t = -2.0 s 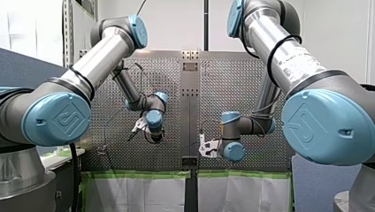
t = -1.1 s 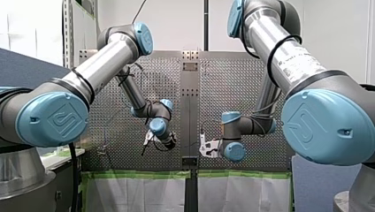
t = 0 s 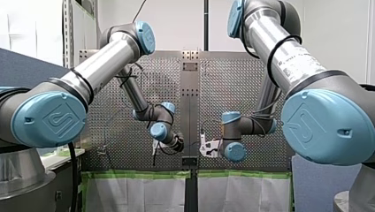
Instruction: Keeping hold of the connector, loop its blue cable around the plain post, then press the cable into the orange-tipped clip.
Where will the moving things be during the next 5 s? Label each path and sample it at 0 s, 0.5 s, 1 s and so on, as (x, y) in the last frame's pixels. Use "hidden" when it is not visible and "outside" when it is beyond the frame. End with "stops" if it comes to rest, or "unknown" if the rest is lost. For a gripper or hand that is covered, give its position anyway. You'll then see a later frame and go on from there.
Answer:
robot's left gripper: (183, 147) (182, 146) (183, 148) (187, 147) (187, 147) (185, 151) (186, 155) (182, 152) (182, 151) (184, 150) (188, 149)
robot's right gripper: (217, 144) (217, 145) (218, 146) (221, 152) (221, 153) (219, 152) (214, 151) (213, 152) (216, 153) stops

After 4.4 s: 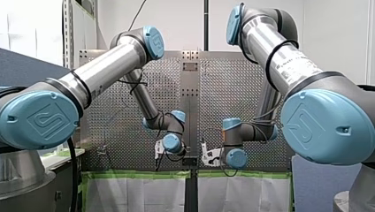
robot's left gripper: (183, 150) (187, 149) (189, 149) (186, 150) (184, 151) (183, 151) (181, 151) (185, 151) (187, 152) (191, 151) (193, 150)
robot's right gripper: (219, 153) (219, 152) (219, 152) (216, 152) (212, 152) (210, 152) (212, 152) (216, 153) (221, 153) (227, 154) (229, 153)

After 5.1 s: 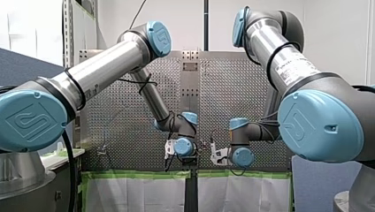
robot's right gripper: (229, 153) (230, 152) (236, 151) (241, 150) stops

